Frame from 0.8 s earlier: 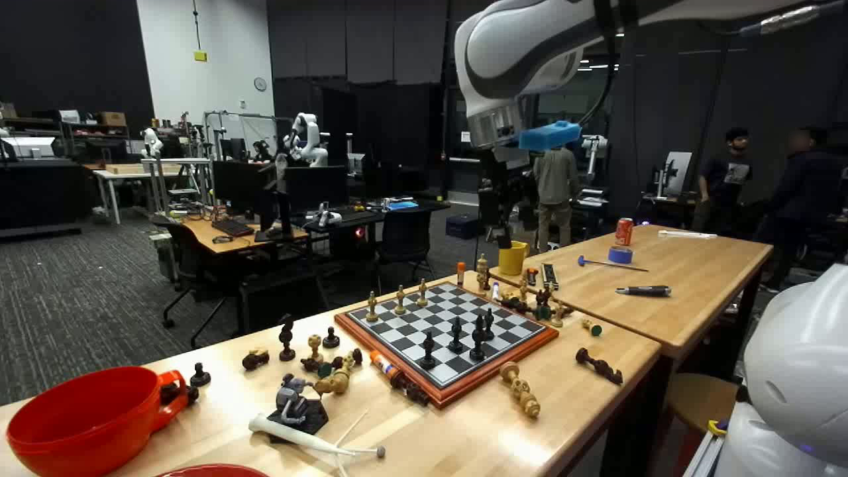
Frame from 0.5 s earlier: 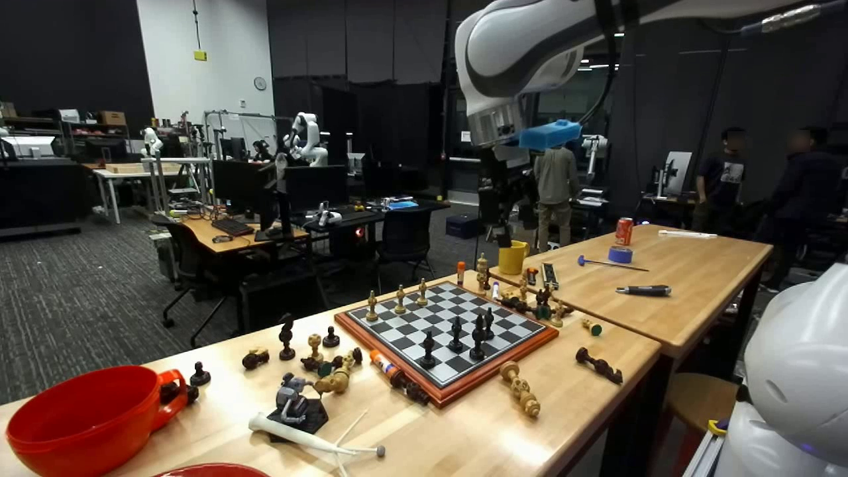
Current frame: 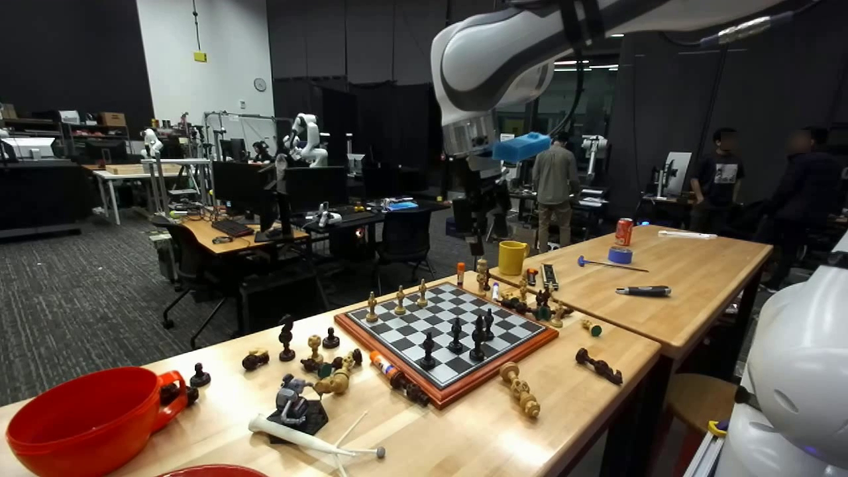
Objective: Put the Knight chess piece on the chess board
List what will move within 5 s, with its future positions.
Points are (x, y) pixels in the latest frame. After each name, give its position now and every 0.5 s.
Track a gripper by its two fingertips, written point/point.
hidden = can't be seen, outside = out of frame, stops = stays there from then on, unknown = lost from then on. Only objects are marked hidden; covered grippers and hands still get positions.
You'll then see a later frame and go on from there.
black knight chess piece: (286, 338) (286, 338) (286, 338) (286, 338) (286, 338) (286, 338) (286, 338) (286, 338) (286, 338) (280, 328) (319, 253)
gripper: (503, 239)/(480, 255) (412, 256)/(389, 276) (395, 259)/(371, 278) (358, 265)/(336, 284) (317, 281)/(297, 299) (304, 292)/(287, 308) (296, 303)/(281, 319) (296, 310)/(282, 325) (292, 322)/(285, 330) (284, 316)/(282, 319) (302, 243)/(300, 245)

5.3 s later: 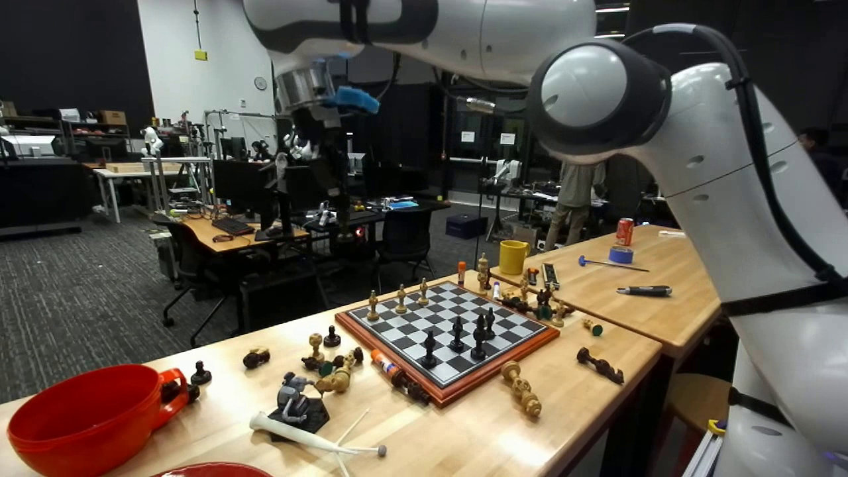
black knight chess piece: (342, 211) (391, 208) (394, 215) (401, 238) (425, 272) (443, 304) (453, 320) (458, 333) (458, 340) (457, 346) (461, 348)
gripper: (344, 208)/(342, 209) (393, 191)/(391, 192) (394, 197)/(392, 198) (399, 233)/(396, 234) (429, 256)/(425, 258) (452, 306)/(448, 308) (460, 313)/(456, 315) (461, 322)/(457, 325) (460, 329)/(456, 332) (459, 335)/(455, 337) (460, 333)/(452, 338)

